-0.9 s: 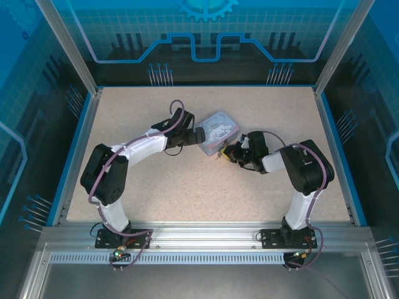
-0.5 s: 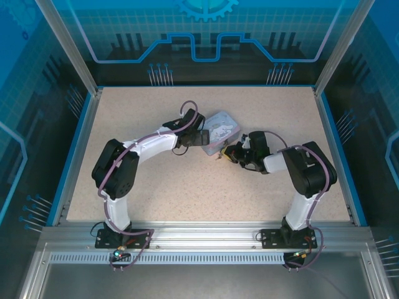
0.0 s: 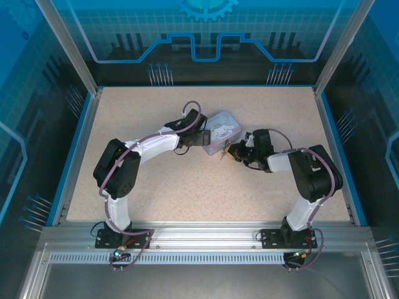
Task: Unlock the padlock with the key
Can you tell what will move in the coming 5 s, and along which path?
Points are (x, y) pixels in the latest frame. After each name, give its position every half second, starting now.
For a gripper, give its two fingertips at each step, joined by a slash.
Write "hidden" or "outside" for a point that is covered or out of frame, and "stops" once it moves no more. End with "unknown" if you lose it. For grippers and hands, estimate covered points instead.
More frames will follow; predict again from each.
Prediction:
light blue cartoon tin box: (220, 133) (220, 131) (223, 130) (228, 129) (226, 131) (227, 130) (230, 131) (228, 129) (225, 127) stops
small blue padlock: (226, 148) (228, 145) (232, 141) (240, 139) (231, 147) (231, 147) (232, 148) (232, 145) (234, 138) (238, 137) (240, 136)
small metal keys on a ring: (223, 154) (223, 151) (228, 148) (236, 146) (227, 153) (226, 152) (227, 154) (227, 151) (229, 144) (233, 144) (236, 142)
robot's left gripper: (183, 138)/(204, 139) (184, 138)/(205, 138) (186, 137)/(206, 138) (182, 147)/(202, 148) (180, 141)/(201, 142) (189, 134)/(210, 135) (191, 133)/(212, 136) (193, 133)/(213, 137) stops
robot's right gripper: (227, 151)/(227, 151) (227, 146)/(227, 147) (231, 143)/(231, 143) (240, 143)/(240, 143) (228, 151)/(228, 152) (229, 149)/(230, 150) (230, 152)/(231, 153) (232, 149)/(232, 149) (232, 139)/(232, 139) (236, 140)/(237, 140) (239, 140)/(240, 140)

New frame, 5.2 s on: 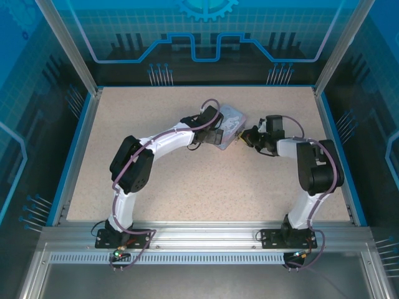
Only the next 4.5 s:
small blue padlock: (241, 133) (218, 149) (193, 166) (177, 176) (177, 177) (181, 176) stops
small metal keys on a ring: (236, 140) (215, 156) (192, 174) (177, 185) stops
robot's left gripper: (195, 132)/(215, 137) (192, 131)/(213, 135) (165, 128)/(187, 126) (154, 136)/(176, 132) (155, 137)/(177, 132) (155, 137)/(177, 133) (155, 137)/(177, 133) (139, 134)/(162, 133) (125, 137)/(147, 136) (131, 139)/(152, 140)
robot's right gripper: (240, 137)/(241, 137) (245, 145)/(245, 145) (200, 171)/(201, 171) (174, 181)/(175, 182) (177, 179)/(181, 181) (189, 175)/(205, 180) (234, 154)/(252, 159) (274, 138)/(296, 147) (270, 143)/(293, 147) (264, 143)/(285, 143)

